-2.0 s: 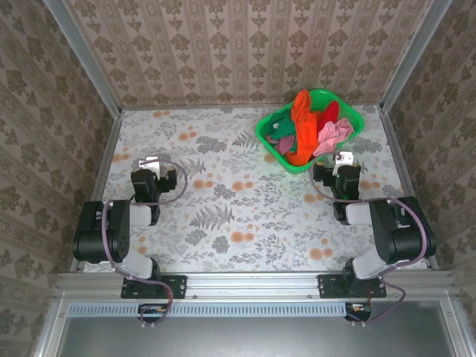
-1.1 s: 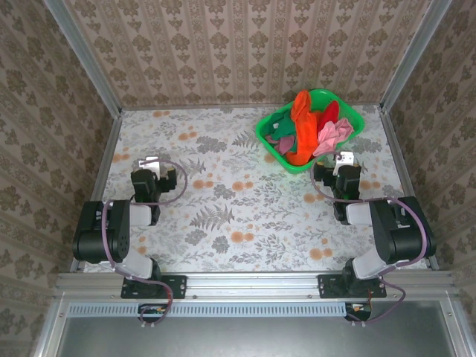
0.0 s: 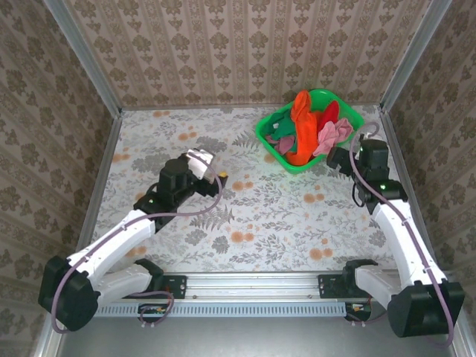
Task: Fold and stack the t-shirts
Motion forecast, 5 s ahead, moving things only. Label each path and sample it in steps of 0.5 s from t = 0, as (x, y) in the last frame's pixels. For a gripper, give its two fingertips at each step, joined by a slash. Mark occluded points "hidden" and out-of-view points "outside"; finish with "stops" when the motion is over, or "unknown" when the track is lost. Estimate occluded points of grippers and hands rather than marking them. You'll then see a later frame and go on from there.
green plastic basket: (309, 130) (309, 130) (309, 130) (321, 130) (351, 125) (359, 120) (361, 115) stops
orange t-shirt: (304, 129) (304, 129) (304, 129) (314, 125) (341, 118) (349, 111) (353, 106) stops
pink t-shirt: (332, 135) (332, 135) (332, 135) (342, 136) (367, 135) (373, 129) (372, 125) stops
red t-shirt: (321, 126) (321, 126) (321, 126) (331, 126) (358, 123) (364, 119) stops
dark green t-shirt: (287, 126) (287, 126) (287, 126) (300, 122) (331, 112) (339, 106) stops
mauve t-shirt: (284, 138) (284, 138) hidden hidden hidden hidden hidden hidden (333, 104) stops
robot's left gripper: (198, 157)/(222, 172) (235, 170)/(252, 191) (236, 167)/(253, 189) (235, 165)/(254, 186) (239, 164)/(257, 184) (239, 162)/(258, 183) (239, 161)/(257, 181) (239, 159)/(257, 180) (247, 149)/(264, 171) stops
robot's right gripper: (335, 153)/(363, 161) (271, 150)/(296, 142) (268, 160)/(281, 155) (278, 150)/(280, 150) (302, 133)/(304, 132) (310, 124)/(312, 124) (313, 117)/(315, 117) (304, 115)/(319, 114) (337, 92)/(355, 96) (342, 102)/(355, 108) (343, 110)/(354, 114)

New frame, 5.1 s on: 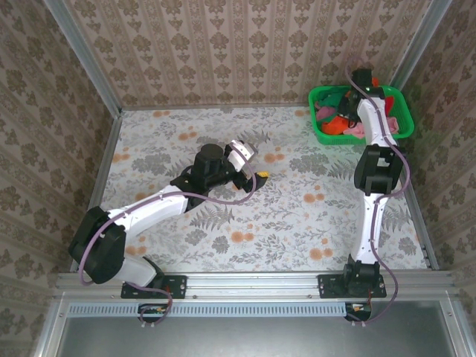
orange t-shirt: (353, 106) (349, 96) (346, 85) (322, 81) (253, 137) (235, 169) (236, 167) (240, 158) (243, 148) (219, 168) (201, 184)
robot's left gripper: (249, 151)/(267, 173) (247, 150)/(265, 171) (238, 151)/(257, 170) (217, 155)/(239, 169) (172, 167)/(198, 167) (177, 164)/(204, 161) (236, 146)/(260, 151) (247, 162)/(247, 162) (242, 112)/(242, 112) (189, 162)/(190, 162) (169, 191)/(169, 191)
robot's right gripper: (345, 115)/(349, 116) (350, 103)/(350, 103) (358, 63)/(358, 63) (329, 40)/(329, 40) (244, 126)/(255, 123) (264, 143)/(282, 145) (285, 169)/(302, 174) (281, 171)/(297, 175) (275, 167)/(291, 170) (274, 164)/(289, 168) (240, 175)/(255, 176)

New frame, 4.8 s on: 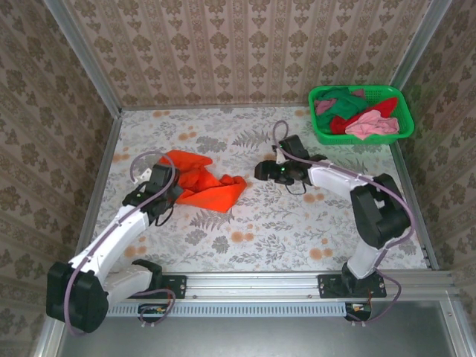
orange t-shirt: (201, 184) (202, 183) (207, 182) (217, 178) (228, 175) (234, 173) (234, 173) (233, 173) (223, 180) (220, 183) (227, 176)
robot's left gripper: (170, 191)/(170, 190) (168, 192)/(168, 192) (169, 155)/(169, 155) (167, 100)/(167, 100) (161, 203)/(181, 184) (186, 172)/(211, 165) (208, 172)/(215, 172) (195, 177)/(195, 177) (152, 234)/(160, 224) (143, 235)/(161, 211) (164, 218)/(177, 203)
robot's right gripper: (257, 174)/(272, 177) (236, 186)/(246, 186) (250, 141)/(250, 141) (266, 95)/(266, 95) (282, 180)/(303, 180) (279, 178)/(299, 179) (283, 180)/(304, 182) (283, 178)/(303, 180) (280, 177)/(300, 179) (276, 174)/(295, 176) (275, 174)/(290, 177)

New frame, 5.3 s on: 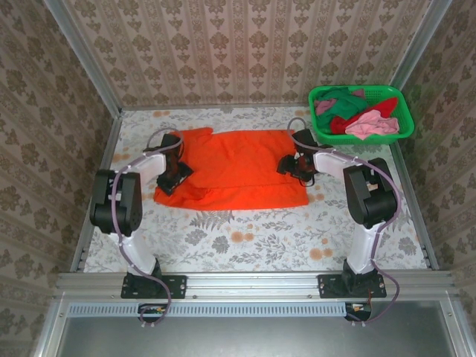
robot's left gripper: (173, 190)/(186, 177) (168, 175)/(184, 160) (172, 181)/(183, 172) (173, 182)/(175, 181) (165, 220)/(168, 217) (157, 235)/(170, 218) (157, 231)/(166, 221) (155, 231)/(164, 219) (159, 242)/(168, 232) (157, 236)/(166, 226) (160, 232)/(161, 232)

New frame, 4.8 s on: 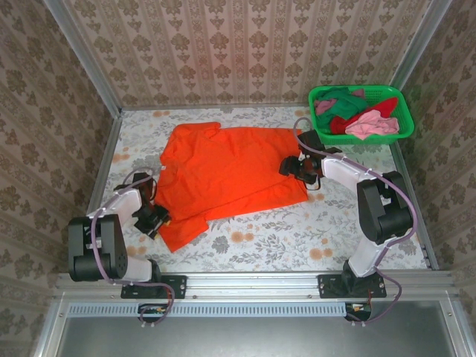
orange t-shirt: (227, 176) (225, 177) (224, 178) (224, 178) (224, 177) (226, 169) (227, 153) (230, 134) (232, 127) (224, 134) (219, 77)
robot's left gripper: (158, 234)/(166, 226) (160, 231)/(160, 231) (162, 226)/(162, 226) (165, 224)/(165, 224) (165, 224)/(166, 224) (164, 218)/(165, 218) (152, 160)/(152, 160) (133, 113)/(134, 113) (114, 84)/(114, 84) (129, 66)/(129, 66) (115, 35)/(115, 35)
robot's right gripper: (283, 172)/(299, 177) (295, 175)/(310, 181) (285, 174)/(297, 179) (284, 181)/(293, 185) (286, 182)/(291, 184) (292, 180)/(292, 180) (309, 141)/(309, 141) (329, 106)/(329, 106) (351, 71)/(351, 71) (326, 62)/(326, 62) (328, 36)/(328, 36)

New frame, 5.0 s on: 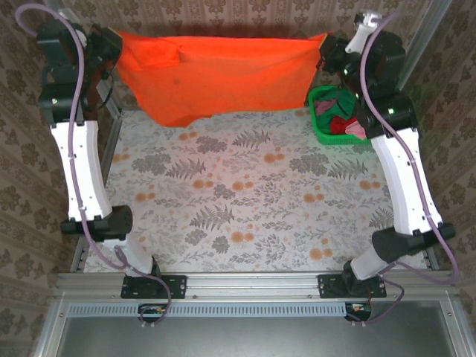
orange t-shirt: (219, 77) (237, 146) (239, 153) (241, 161) (243, 167) (241, 164) (240, 161) (239, 159) stops
robot's left gripper: (115, 36)/(115, 36) (159, 178)/(159, 177) (169, 207)/(169, 207) (168, 204)/(168, 204) (168, 188)/(168, 188) (168, 172)/(168, 172) (171, 169)/(171, 169) (171, 163)/(172, 163) (173, 157)/(173, 157) (176, 158)/(176, 158) (177, 154)/(177, 154)
robot's right gripper: (328, 37)/(328, 37) (323, 167)/(323, 167) (325, 213)/(325, 213) (327, 213)/(327, 213) (323, 195)/(323, 195) (317, 178)/(317, 178) (315, 174)/(315, 174) (312, 165)/(312, 165) stops

